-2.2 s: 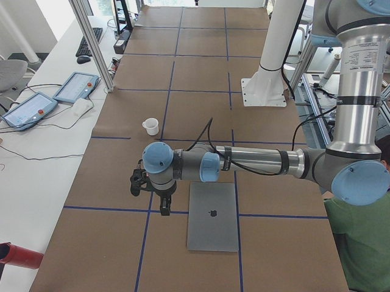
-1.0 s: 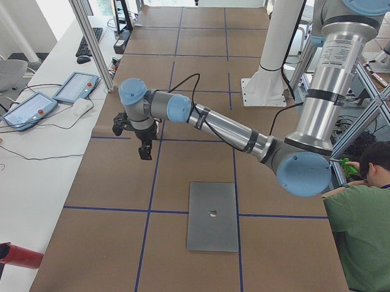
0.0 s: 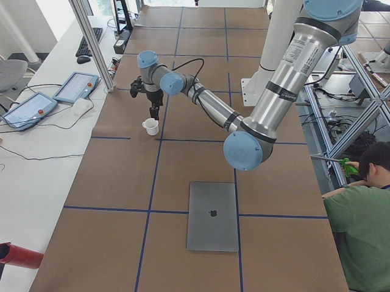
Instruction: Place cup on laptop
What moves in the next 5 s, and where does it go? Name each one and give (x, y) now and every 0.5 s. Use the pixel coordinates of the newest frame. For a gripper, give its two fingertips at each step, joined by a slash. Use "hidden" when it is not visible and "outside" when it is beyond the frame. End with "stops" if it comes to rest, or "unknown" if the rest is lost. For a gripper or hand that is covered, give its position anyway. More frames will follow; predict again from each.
white cup: (151, 127) (151, 127) (151, 127) (151, 127) (152, 126) (149, 125) (144, 125) (163, 148) (184, 172) (198, 189) (204, 200)
robot's left gripper: (157, 120)/(161, 107) (144, 121)/(149, 109) (135, 126)/(140, 114) (139, 130)/(144, 118) (143, 131)/(147, 121) (145, 129)/(146, 126) (136, 127)/(137, 125) (139, 140)/(140, 137) (167, 170)/(167, 167) (191, 198)/(191, 195) (196, 210)/(196, 207)

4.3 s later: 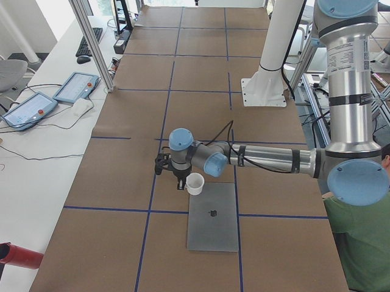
white cup: (194, 184) (201, 195) (208, 205) (211, 210) stops
robot's left gripper: (182, 187)/(182, 184) (195, 206)/(195, 203) (197, 213)/(197, 209) (198, 214)/(198, 211) (199, 217)/(198, 208) (197, 216)/(197, 197) (177, 211)/(182, 193) (160, 213)/(168, 193) (171, 214)/(178, 192) (171, 216)/(174, 193) (172, 217)/(174, 194)

